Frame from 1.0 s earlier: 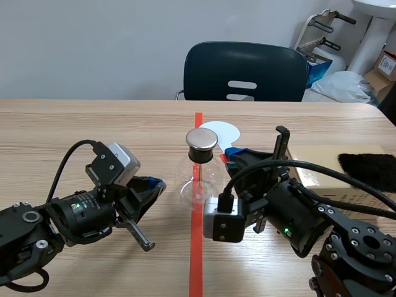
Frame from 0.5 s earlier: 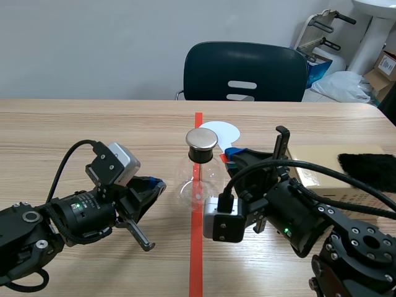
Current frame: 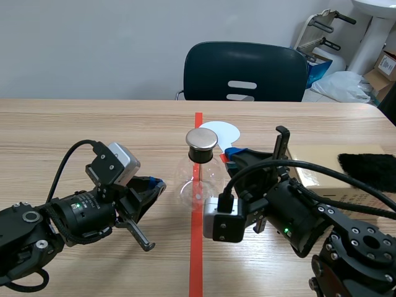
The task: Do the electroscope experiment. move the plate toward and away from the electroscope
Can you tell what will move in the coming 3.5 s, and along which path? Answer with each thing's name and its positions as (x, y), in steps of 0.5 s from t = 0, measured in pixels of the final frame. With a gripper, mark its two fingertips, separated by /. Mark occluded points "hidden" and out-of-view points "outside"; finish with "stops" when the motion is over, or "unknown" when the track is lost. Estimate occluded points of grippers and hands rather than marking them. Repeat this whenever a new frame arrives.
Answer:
white plate with red handle: (221, 137) (221, 137) (221, 137) (225, 136) (243, 129) (261, 123) (247, 120) (233, 119)
robot's right gripper: (227, 154)/(227, 153) (227, 154)/(227, 153) (227, 154)/(227, 153) (231, 153)/(231, 152) (253, 142)/(253, 141) (267, 137)/(267, 136) (256, 133)/(256, 132) (232, 140)/(232, 140)

